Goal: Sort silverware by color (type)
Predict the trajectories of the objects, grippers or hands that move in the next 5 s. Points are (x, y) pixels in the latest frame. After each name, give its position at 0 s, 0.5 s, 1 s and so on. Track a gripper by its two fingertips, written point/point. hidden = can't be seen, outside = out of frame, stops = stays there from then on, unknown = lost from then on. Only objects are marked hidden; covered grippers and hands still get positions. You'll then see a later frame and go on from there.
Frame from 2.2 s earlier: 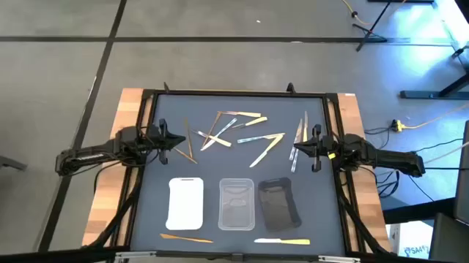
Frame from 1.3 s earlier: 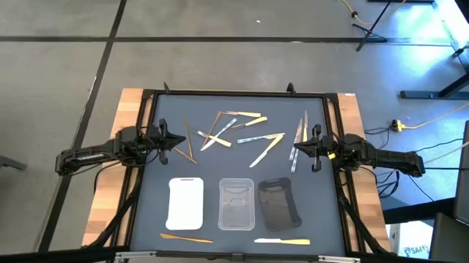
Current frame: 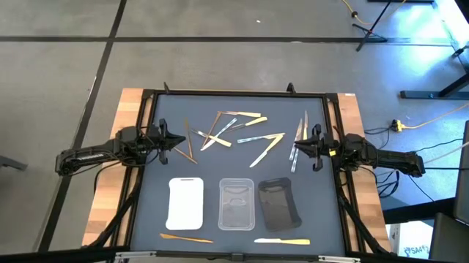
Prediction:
robot's right gripper: (294, 146)/(294, 143) (299, 138)/(301, 128) (307, 115)/(314, 107) (309, 117)/(319, 114) (306, 130)/(318, 127) (305, 136)/(316, 133) (302, 138)/(312, 134) (302, 140)/(312, 136) (305, 146)/(314, 142) (306, 145)/(310, 143) (305, 145)/(310, 143)

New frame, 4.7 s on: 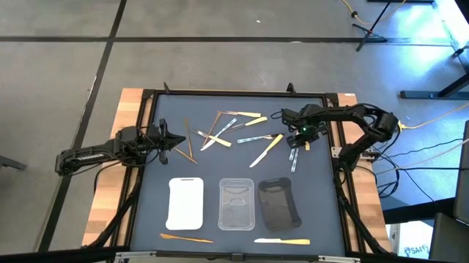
yellow-handled knife: (306, 131) (306, 131) (306, 131) (306, 131) (306, 132) (306, 132) (305, 132) (303, 127) (293, 128) (287, 161) (291, 207)
robot's right gripper: (306, 145)/(310, 143) (305, 145)/(310, 143) (306, 144)/(311, 142) (308, 141)/(313, 139) (309, 143)/(314, 141) (309, 145)/(312, 144) (311, 144)/(312, 143) (308, 138)/(309, 137) (297, 139)/(299, 138) (293, 173)/(294, 172) (307, 210)/(308, 208)

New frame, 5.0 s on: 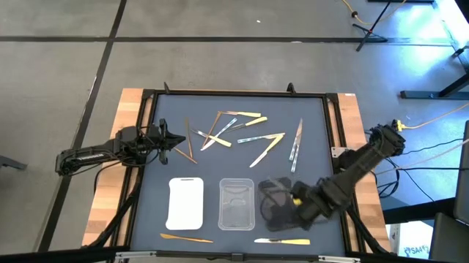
yellow-handled knife: (291, 207) (289, 205) (287, 204) (284, 201) (281, 200) stops
robot's left gripper: (186, 139)/(186, 139) (186, 139)/(186, 139) (186, 139)/(186, 139) (186, 139)/(186, 139) (186, 139)/(186, 139) (186, 139)/(186, 139) (186, 139)/(186, 139) (185, 137)/(185, 139) (182, 133)/(182, 136) (186, 131)/(186, 134) (199, 140)/(199, 144)
robot's right gripper: (307, 210)/(308, 208) (310, 221)/(311, 220) (305, 219)/(306, 218) (295, 211)/(296, 209) (292, 209)/(294, 207) (291, 210)/(294, 206) (290, 211)/(295, 204) (291, 210)/(296, 204) (290, 198)/(294, 191) (294, 187)/(295, 179) (293, 180)/(293, 172)

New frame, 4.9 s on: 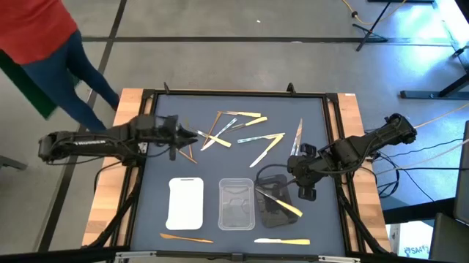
brown wooden knife: (180, 151) (180, 151) (180, 151) (180, 151) (180, 151) (179, 152) (177, 153) (175, 154) (179, 155) (190, 155) (204, 156)
robot's left gripper: (198, 137)/(198, 141) (195, 151)/(195, 155) (189, 153)/(189, 157) (188, 155)/(187, 159) (187, 153)/(186, 157) (186, 155)/(185, 159) (185, 156)/(184, 159) (185, 157)/(185, 158) (191, 156)/(191, 157) (201, 154)/(201, 155) (217, 152)/(217, 153)
robot's right gripper: (293, 181)/(294, 172) (288, 178)/(289, 169) (284, 178)/(284, 169) stops

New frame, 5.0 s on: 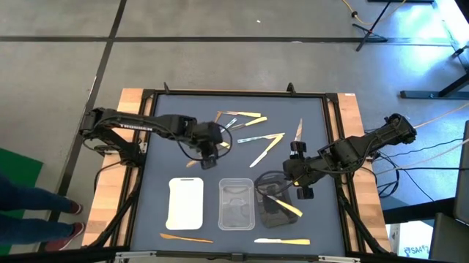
brown wooden knife: (204, 156) (204, 182) hidden hidden hidden hidden hidden hidden hidden hidden (187, 203)
robot's left gripper: (217, 152)/(217, 153) (217, 174)/(217, 175) (206, 188)/(207, 188) (203, 194)/(203, 195) (198, 194)/(199, 195) (196, 195)/(197, 197) (195, 195)/(198, 198) (194, 195)/(198, 199) (195, 193)/(198, 197) (205, 186)/(208, 190) (212, 168)/(215, 173)
robot's right gripper: (285, 178)/(284, 169) (286, 178)/(284, 169) (286, 178)/(284, 169) (285, 178)/(284, 169) (285, 178)/(284, 169) (285, 178)/(284, 169) (285, 178)/(284, 169) (285, 178)/(284, 169) (290, 176)/(289, 167) (291, 166)/(290, 157) (292, 153)/(289, 145)

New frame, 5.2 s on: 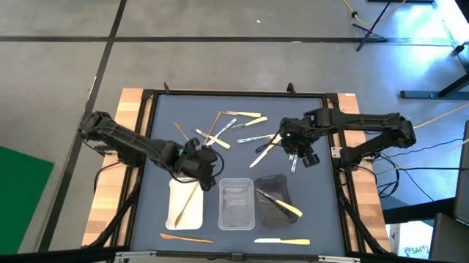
robot's left gripper: (213, 160)/(215, 165) (214, 146)/(216, 151) (214, 143)/(216, 148) (214, 143)/(216, 148) (214, 143)/(216, 148) (214, 143)/(216, 148) (214, 143)/(216, 148) (214, 143)/(215, 148) (207, 140)/(209, 145) (197, 134)/(199, 139) (194, 132)/(196, 137)
robot's right gripper: (295, 154)/(292, 147) (294, 151)/(291, 144) (296, 152)/(292, 146) (295, 153)/(291, 147) (294, 155)/(290, 149) (294, 156)/(291, 151) (294, 155)/(292, 152) (293, 154)/(292, 152) (291, 154)/(289, 151) (286, 151)/(285, 149) (280, 148)/(279, 145)

